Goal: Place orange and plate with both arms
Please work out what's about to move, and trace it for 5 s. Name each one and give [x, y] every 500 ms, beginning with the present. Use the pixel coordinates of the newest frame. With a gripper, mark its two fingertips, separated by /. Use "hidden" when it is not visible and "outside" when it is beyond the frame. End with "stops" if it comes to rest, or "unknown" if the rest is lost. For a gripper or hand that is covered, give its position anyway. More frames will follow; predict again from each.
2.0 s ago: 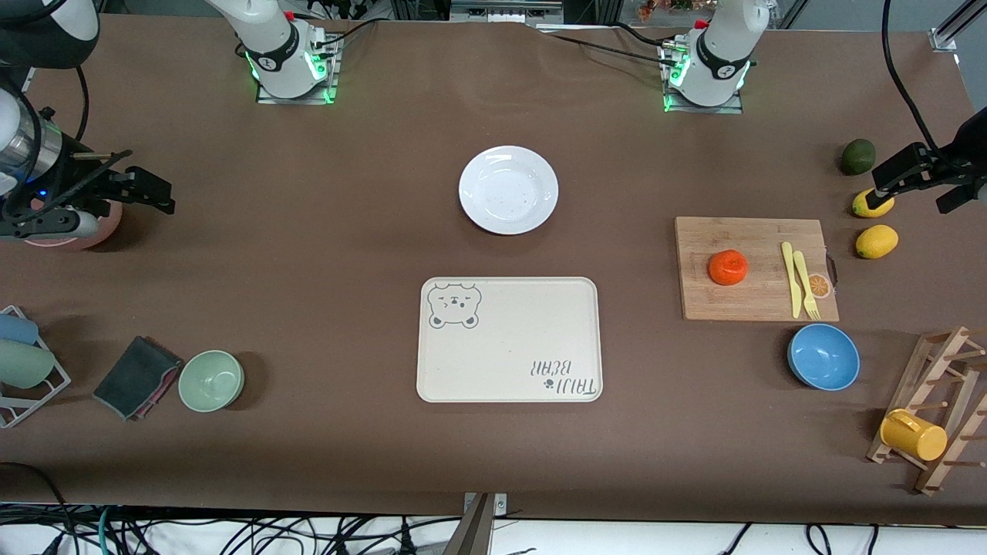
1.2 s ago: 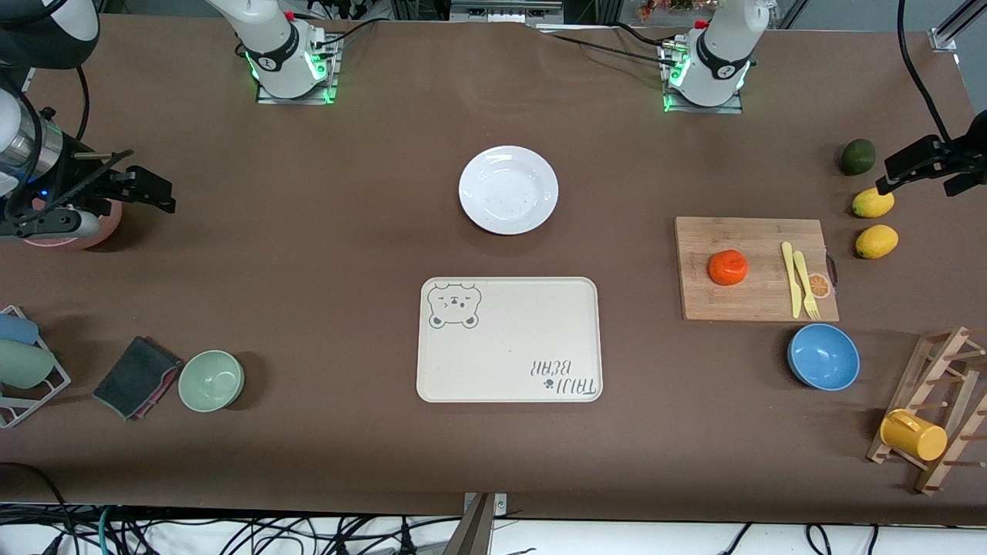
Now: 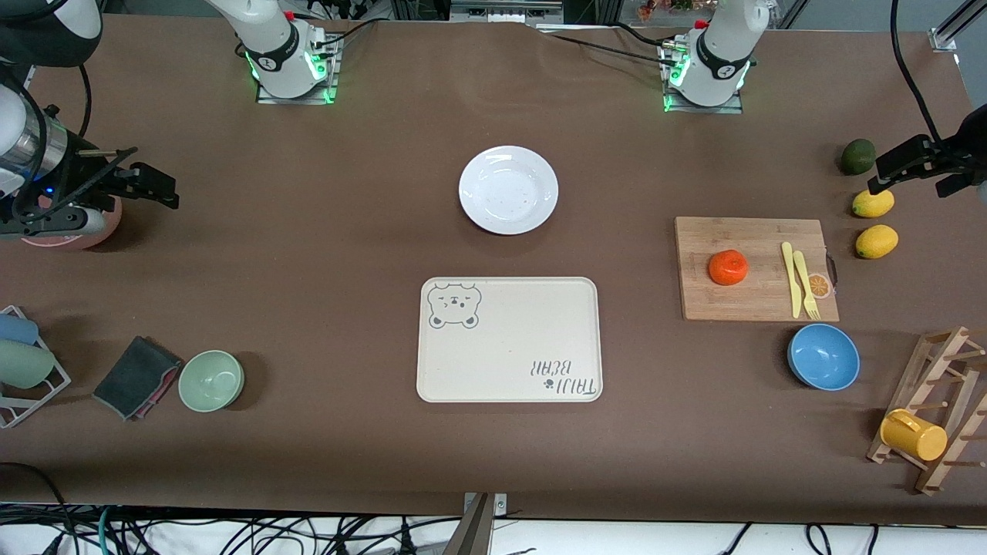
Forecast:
orange: [728, 267] [728, 267] [728, 267] [728, 267] [728, 267] [728, 267] [728, 267] [728, 267] [727, 267] [705, 271] [644, 274]
robot's left gripper: [872, 188]/[936, 190] [873, 188]/[937, 190] [878, 194]/[941, 196] [844, 218]/[901, 220] [796, 246]/[846, 248] [752, 258]/[796, 260] [723, 272]/[763, 274] [715, 274]/[754, 276] [716, 273]/[744, 274] [700, 277]/[729, 278] [619, 275]/[649, 276]

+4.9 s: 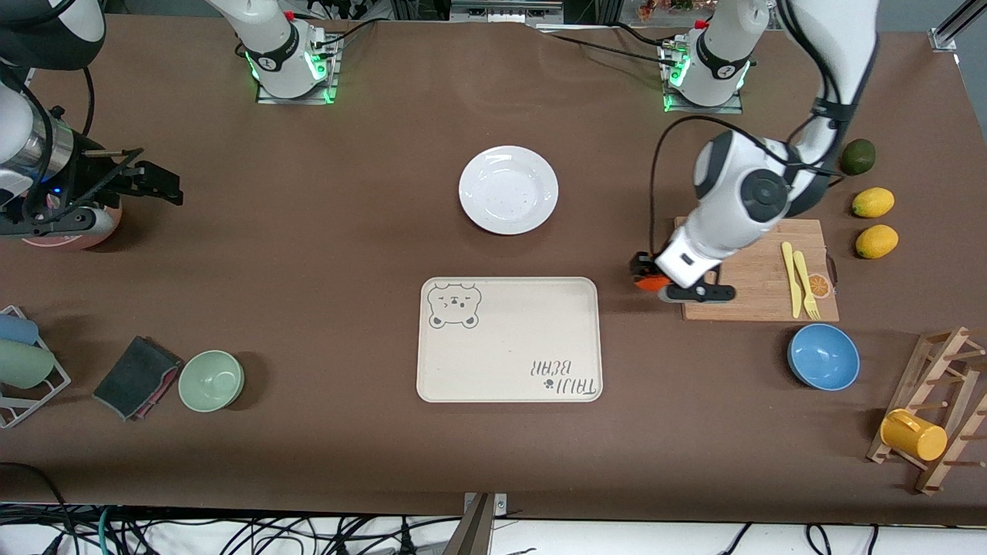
orange: [652, 274] [616, 274] [567, 245] [513, 190] [504, 176] stops
robot's left gripper: [639, 277]/[669, 278] [599, 277]/[629, 276] [552, 250]/[581, 247] [503, 196]/[532, 193] [495, 179]/[522, 176] [491, 179]/[517, 175] [490, 192]/[527, 184] [576, 220]/[618, 209] [688, 235]/[737, 233] [765, 221]/[823, 222] [816, 205]/[878, 207]
robot's right gripper: [121, 203]/[178, 200] [127, 198]/[184, 194] [129, 195]/[186, 191] [130, 195]/[186, 191] [130, 195]/[186, 191] [130, 195]/[186, 191] [130, 195]/[187, 191] [135, 195]/[191, 190] [156, 198]/[212, 191] [223, 189]/[276, 174] [324, 196]/[371, 179]

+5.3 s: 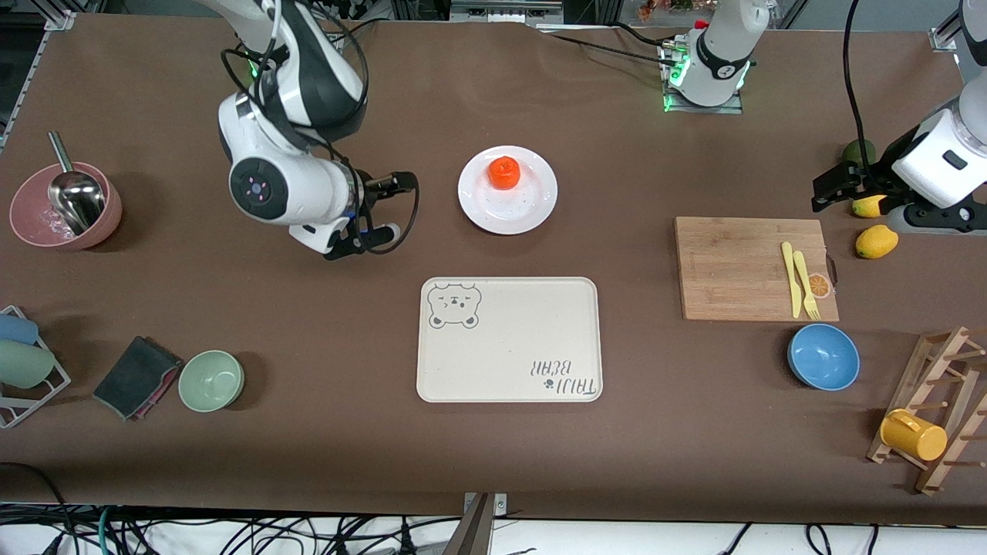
orange: [503, 173] [503, 173] [503, 173] [503, 173] [503, 173] [503, 173] [503, 173] [504, 174] [505, 216] [506, 266] [515, 313]
white plate: [507, 190] [507, 190] [507, 190] [507, 190] [507, 190] [507, 190] [507, 190] [510, 191] [508, 234] [506, 286] [510, 335]
robot's left gripper: [816, 205]/[878, 208] [825, 203]/[887, 204] [858, 204]/[920, 202] stops
robot's right gripper: [364, 201]/[406, 187] [404, 210]/[439, 203] [428, 210]/[452, 197] [446, 210]/[469, 194] [460, 211]/[479, 197] [468, 208]/[477, 200] [469, 206]/[475, 201] [475, 200]/[475, 200] [463, 208]/[464, 207] [465, 265]/[466, 264] [470, 327]/[471, 327]

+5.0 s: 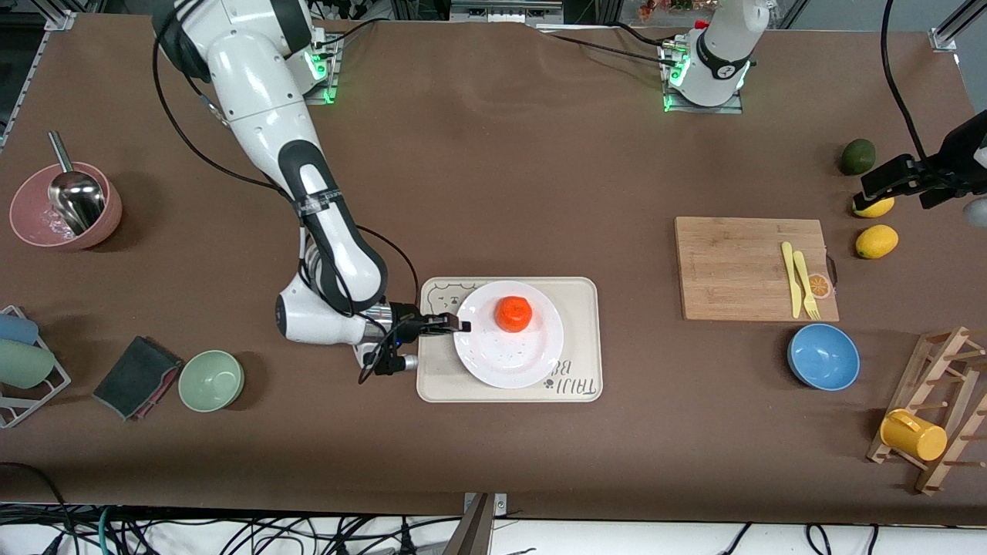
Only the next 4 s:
robot's right gripper: [468, 326]/[470, 325] [473, 330]/[480, 329] [437, 343]/[467, 326] [353, 354]/[393, 330] [200, 335]/[257, 318] [123, 252]/[182, 239] [110, 209]/[166, 203] stops

